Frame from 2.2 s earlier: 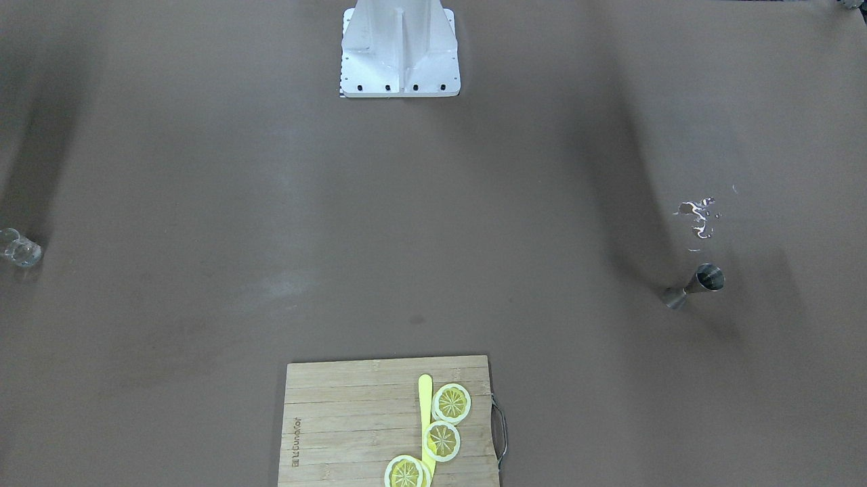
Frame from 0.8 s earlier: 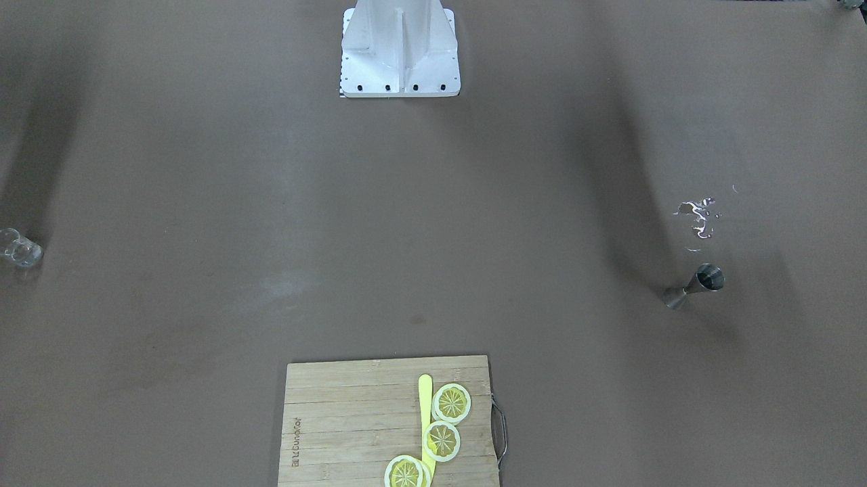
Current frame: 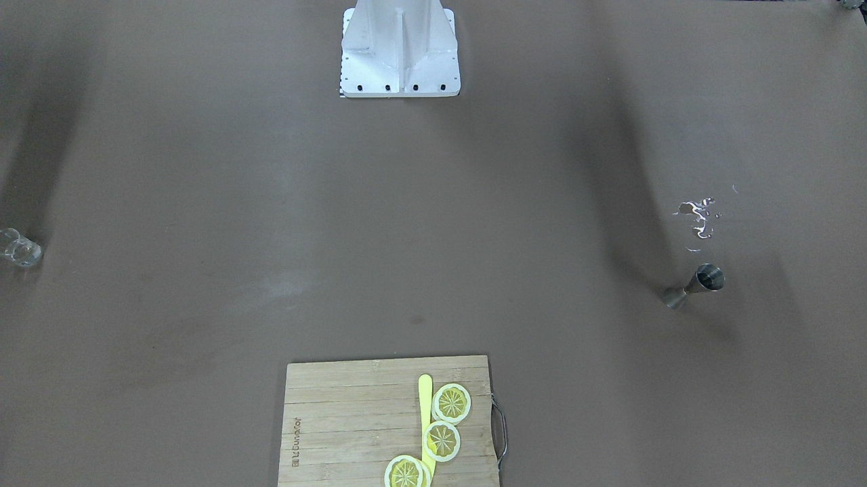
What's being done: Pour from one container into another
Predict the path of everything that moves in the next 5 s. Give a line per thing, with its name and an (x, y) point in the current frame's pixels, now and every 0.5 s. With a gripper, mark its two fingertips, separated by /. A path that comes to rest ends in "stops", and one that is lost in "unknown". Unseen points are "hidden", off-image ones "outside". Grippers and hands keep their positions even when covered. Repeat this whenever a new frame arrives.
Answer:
robot's left gripper: outside outside outside outside outside outside/(842, 182) (833, 196)/(790, 209) (776, 211)/(736, 228) (762, 227)/(722, 245) (764, 257)/(725, 280) (752, 273)/(714, 297)

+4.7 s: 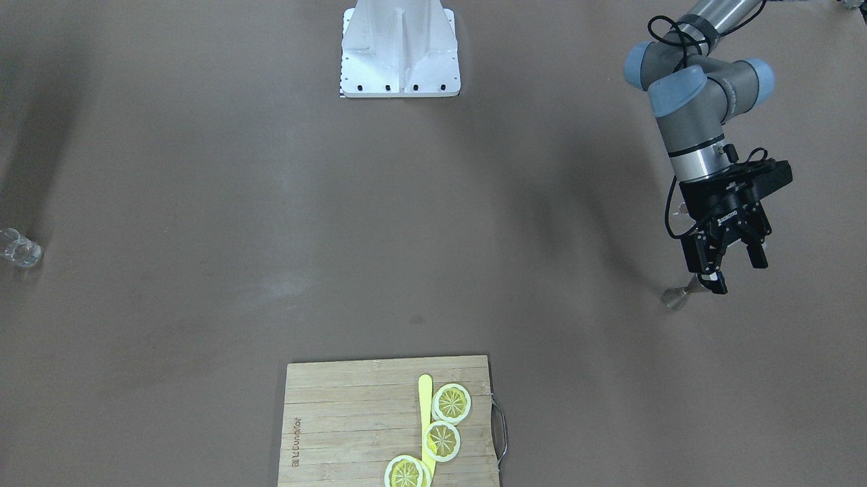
robot's left gripper: (761, 270)/(723, 293) (743, 273)/(706, 296) (733, 275)/(696, 298) (721, 282)/(685, 305) (708, 284)/(672, 306) (707, 285)/(672, 305) (707, 287)/(678, 304) (710, 286)/(682, 304) (710, 286)/(682, 304) (705, 292)/(686, 304) (698, 297)/(691, 302)
robot's right gripper: outside outside outside outside outside outside outside outside (5, 212)/outside (22, 212)/outside (22, 225)/outside

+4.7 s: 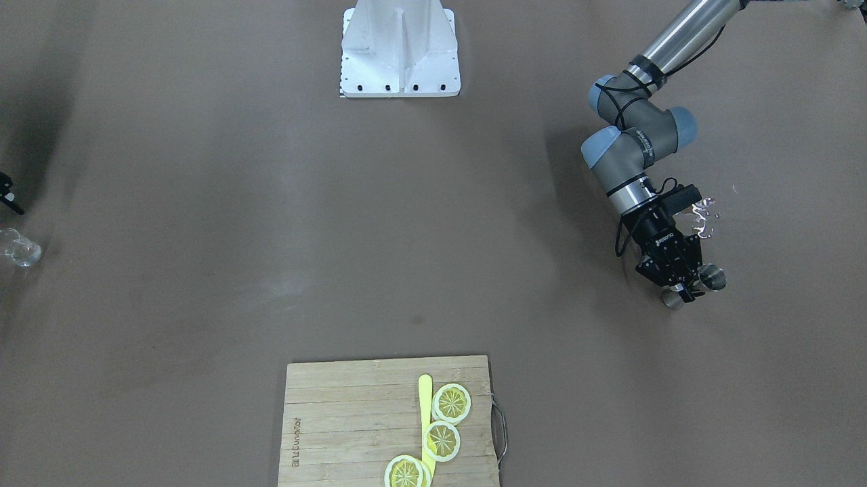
steel jigger: (695, 285) (682, 274) (668, 263) (655, 252) (613, 238) (570, 223) (519, 210) (459, 197) (404, 193) (363, 214) (318, 234)
robot's left gripper: (699, 297)/(692, 302) (698, 295)/(690, 300) (694, 284)/(686, 288) (660, 267)/(651, 271) (622, 250)/(612, 252) (579, 238)/(568, 238) (521, 223)/(512, 219) (462, 206)/(455, 200) (400, 208)/(396, 200) (360, 231)/(359, 222) (317, 251)/(317, 241)
robot's right gripper: (22, 215)/outside (23, 228)/outside (35, 231)/outside (42, 236)/outside (42, 229)/outside (36, 231)/outside (34, 244)/outside (38, 246)/outside (45, 241)/(0, 274) (47, 245)/(12, 272) (45, 249)/(22, 267)

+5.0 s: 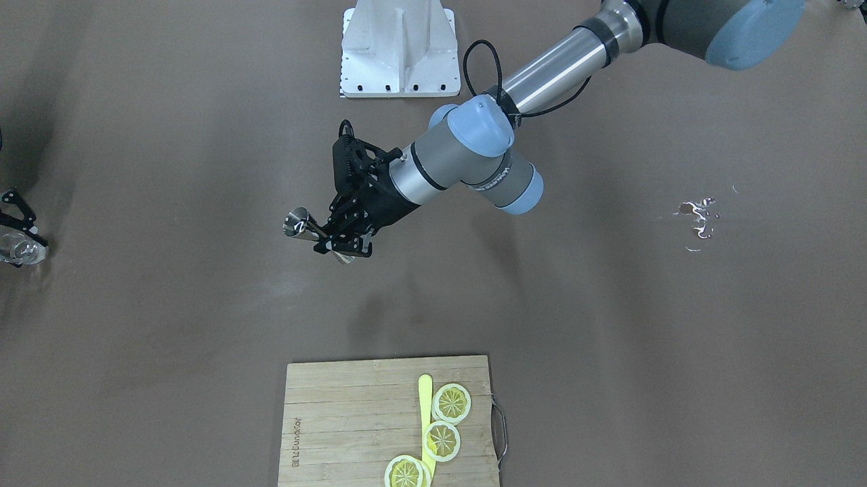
steel jigger: (318, 234) (292, 227) (266, 220) (245, 214) (246, 211) (246, 208) (248, 206) (254, 211) (260, 216) stops
clear glass cup: (22, 249) (49, 247) (76, 246) (101, 244) (113, 238) (126, 232) (139, 226) (154, 217) (169, 208) (159, 227) (161, 225)
robot's left gripper: (318, 251)/(318, 241) (288, 253)/(288, 242) (259, 239)/(259, 230) (245, 228)/(244, 219) (242, 221)/(242, 212) (243, 221)/(243, 212) (246, 222)/(246, 213) (254, 229)/(254, 220) stops
robot's right gripper: (45, 249)/(22, 267) (52, 245)/(29, 265) (85, 245)/(66, 268) (130, 243)/(116, 269) (160, 237)/(151, 265) (153, 226)/(146, 256) (164, 218)/(155, 249) (194, 201)/(186, 231) (202, 193)/(194, 222) (183, 219)/(170, 246) (176, 232)/(160, 258)

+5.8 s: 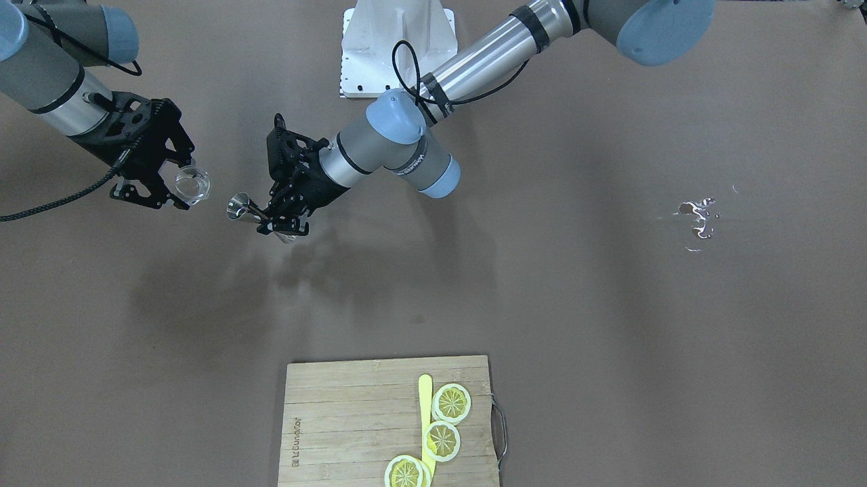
clear glass cup: (191, 184) (197, 183) (203, 182) (208, 183) (213, 191) (218, 189) (222, 186) (224, 185) (225, 184) (223, 182) (219, 176)
robot's right gripper: (203, 184)/(189, 209) (213, 175)/(201, 200) (219, 173)/(207, 199) (219, 176)/(208, 202) (225, 181)/(214, 207) (230, 179)/(220, 206) (234, 175)/(224, 202) (235, 174)/(224, 200) (235, 170)/(224, 196) (232, 168)/(221, 194) (228, 161)/(217, 187)

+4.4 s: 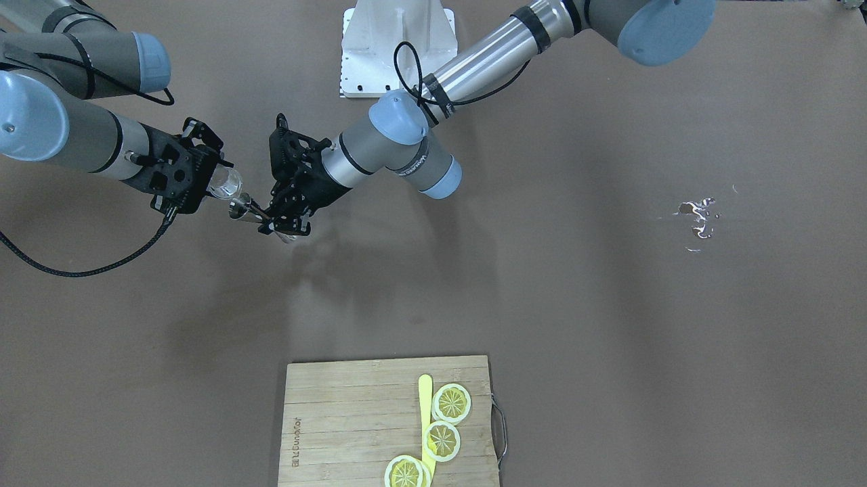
steel jigger: (263, 218) (263, 218) (262, 217) (261, 216) (260, 215) (260, 215) (259, 214) (255, 210) (252, 207) (247, 203) (263, 204)
clear glass cup: (224, 183) (220, 177) (220, 178) (221, 181) (222, 184) (211, 181) (183, 184) (140, 194) (96, 205) (19, 225) hidden
robot's left gripper: (261, 232)/(260, 223) (260, 232)/(260, 223) (260, 231)/(259, 222) (260, 230)/(259, 221) (259, 229)/(259, 220) (259, 229)/(259, 220) (258, 228)/(258, 219) (254, 225)/(254, 216) stops
robot's right gripper: (233, 168)/(222, 195) (228, 161)/(217, 187) (230, 162)/(219, 189) (227, 164)/(216, 191) (227, 165)/(215, 191) (222, 165)/(210, 192) (206, 160)/(193, 188) (181, 164)/(169, 192) (121, 193)/(105, 220) (44, 216)/(23, 243) outside

